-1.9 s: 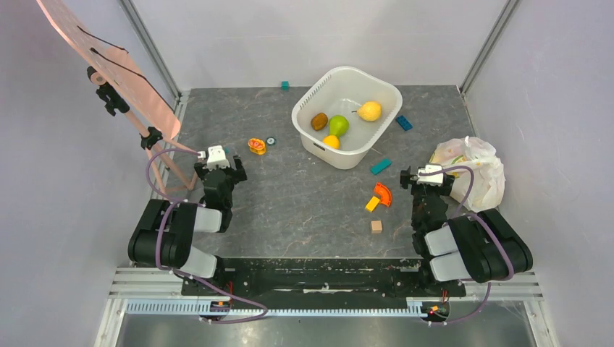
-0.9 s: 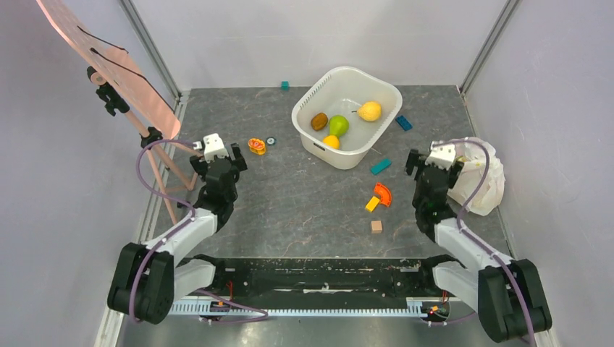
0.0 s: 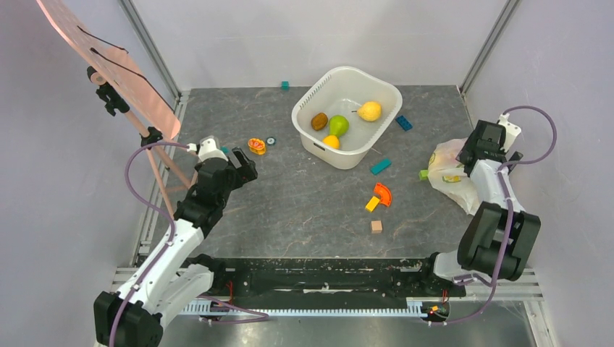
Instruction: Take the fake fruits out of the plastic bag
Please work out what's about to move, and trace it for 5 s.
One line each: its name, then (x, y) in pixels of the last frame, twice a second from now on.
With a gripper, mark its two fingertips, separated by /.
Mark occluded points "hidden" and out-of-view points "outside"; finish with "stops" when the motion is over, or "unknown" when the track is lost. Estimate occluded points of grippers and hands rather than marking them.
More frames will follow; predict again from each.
white plastic bag with lemon print: (460, 175) (466, 174) (395, 193) (342, 209) (332, 219) (323, 228) (333, 237) (342, 246) (350, 255) (355, 261) (356, 262)
robot's left gripper: (228, 172)/(252, 162) (233, 172)/(257, 163) (239, 165)/(263, 159) (248, 168)/(271, 165) (249, 172)/(271, 171) (282, 198)/(301, 205) (293, 200)/(313, 210) (298, 193)/(317, 205) (296, 194)/(315, 206) (288, 191)/(307, 204) (303, 205)/(320, 221)
robot's right gripper: (472, 161)/(499, 177) (474, 160)/(474, 160) (399, 142)/(399, 142) (330, 205)/(330, 204) (341, 202)/(341, 201) (343, 229)/(358, 211) (343, 212)/(362, 197) (342, 215)/(361, 194) (314, 197)/(332, 179) (309, 139)/(335, 119) (345, 149)/(376, 140)

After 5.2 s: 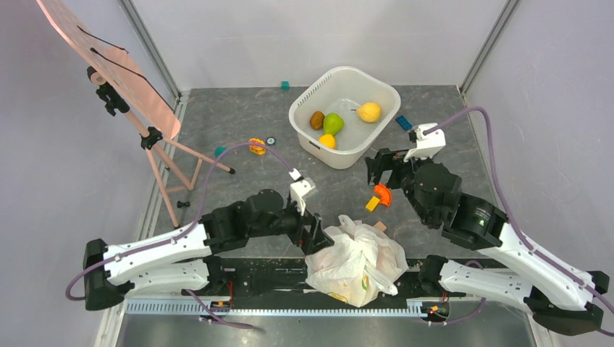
white plastic bag with lemon print: (356, 262) (356, 262) (356, 262) (345, 247) (330, 224) (326, 215) (329, 213) stops
robot's left gripper: (317, 221)/(333, 240) (330, 224)/(346, 247) (343, 233)/(346, 258) (344, 240)/(344, 240) (328, 205)/(328, 205) (323, 208)/(323, 208) (321, 208)/(321, 208) (292, 192)/(292, 192) (286, 191)/(286, 191) (295, 194)/(295, 194) (296, 194)/(296, 194)
robot's right gripper: (367, 156)/(400, 151) (375, 161)/(408, 158) (368, 169)/(400, 163) (367, 170)/(399, 163) (350, 199)/(375, 182) (337, 218)/(353, 205) (351, 202)/(351, 201) (386, 191)/(386, 192) (376, 191)/(393, 190) (355, 191)/(372, 167) (352, 180)/(357, 164)

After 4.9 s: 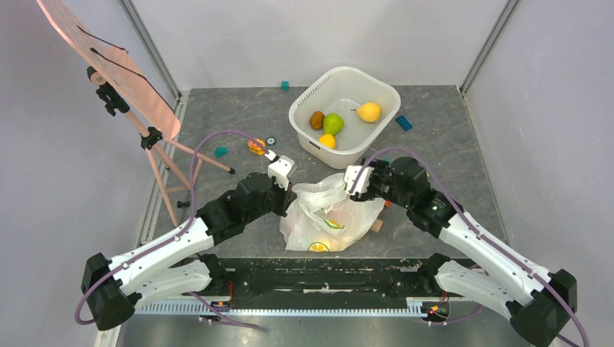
white plastic bag with lemon print: (330, 211) (331, 210) (332, 208) (331, 208) (330, 208) (329, 209) (329, 210) (328, 212) (327, 212) (328, 210) (331, 182)
robot's left gripper: (296, 194)/(296, 194) (296, 194)/(296, 194) (292, 191)/(292, 191) (303, 176)/(324, 194) (329, 174)/(347, 193) (336, 174)/(344, 182) (313, 178)/(313, 178) (308, 184)/(308, 184) (307, 182)/(307, 182) (308, 179)/(308, 179) (320, 129)/(320, 129)
robot's right gripper: (352, 181)/(358, 162) (357, 166)/(357, 166) (376, 165)/(377, 165) (372, 168)/(372, 168) (371, 168)/(371, 168) (370, 170)/(370, 170) (369, 173)/(374, 173) (350, 186)/(368, 165) (332, 181)/(340, 158) (332, 183)/(336, 164) (351, 110)/(351, 110)

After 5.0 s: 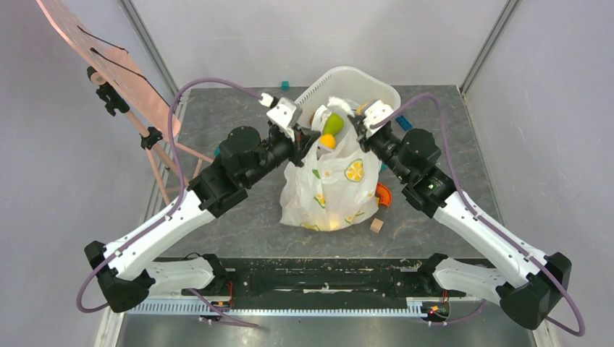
white plastic bag with lemon print: (331, 182) (342, 185) (341, 196) (341, 196) (340, 196) stops
robot's left gripper: (319, 132)/(319, 132) (309, 149)/(309, 149) (299, 165)/(299, 165) (302, 165)/(302, 165) (302, 165)/(302, 165) (302, 175)/(302, 175) (289, 175)/(304, 184) (306, 146)/(309, 148) (363, 171)/(363, 171) (363, 192)/(363, 192) (351, 206)/(351, 206)
robot's right gripper: (349, 115)/(349, 115) (379, 130)/(379, 130) (370, 158)/(397, 145) (360, 99)/(363, 97) (322, 147)/(322, 147) (348, 189)/(348, 189) (359, 206)/(359, 206) stops

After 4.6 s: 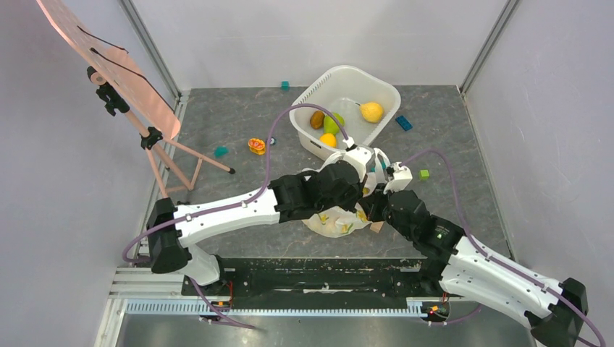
red fake apple: hidden hidden (349, 196) (346, 198) (345, 201) (344, 205) (344, 204) (343, 204) (343, 206) stops
robot's left gripper: (362, 194)/(362, 194) (349, 206)/(349, 206) (344, 196)/(344, 196) (338, 199)/(338, 199) (323, 206)/(323, 206) (303, 220)/(303, 220) (314, 204)/(314, 204) (336, 211)/(336, 211) (334, 217)/(334, 217) (326, 223)/(326, 223) (327, 223)/(327, 223)
robot's right gripper: (359, 199)/(359, 199) (357, 202)/(358, 202) (355, 204)/(356, 204) (348, 201)/(348, 201) (361, 202)/(361, 202) (371, 216)/(371, 216) (353, 208)/(353, 208) (345, 209)/(345, 209) (345, 225)/(345, 225) (336, 207)/(351, 204) (332, 209)/(359, 201)

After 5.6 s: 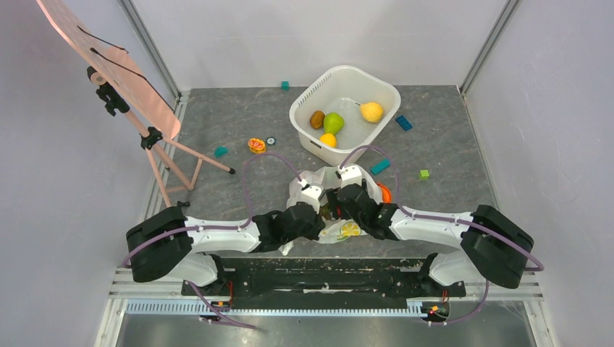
red fake apple: (343, 208) (341, 213) (338, 218) (331, 162) (335, 133) (339, 126) (344, 136) (352, 137) (360, 133) stops
robot's right gripper: (331, 205)/(351, 198) (330, 208)/(349, 198) (334, 227)/(350, 214) (325, 167)/(346, 157) (333, 122)/(355, 116) (332, 128)/(352, 121) (333, 138)/(353, 131) (333, 132)/(358, 122) (315, 145)/(334, 132) (333, 205)/(337, 202) (332, 216)/(335, 214)

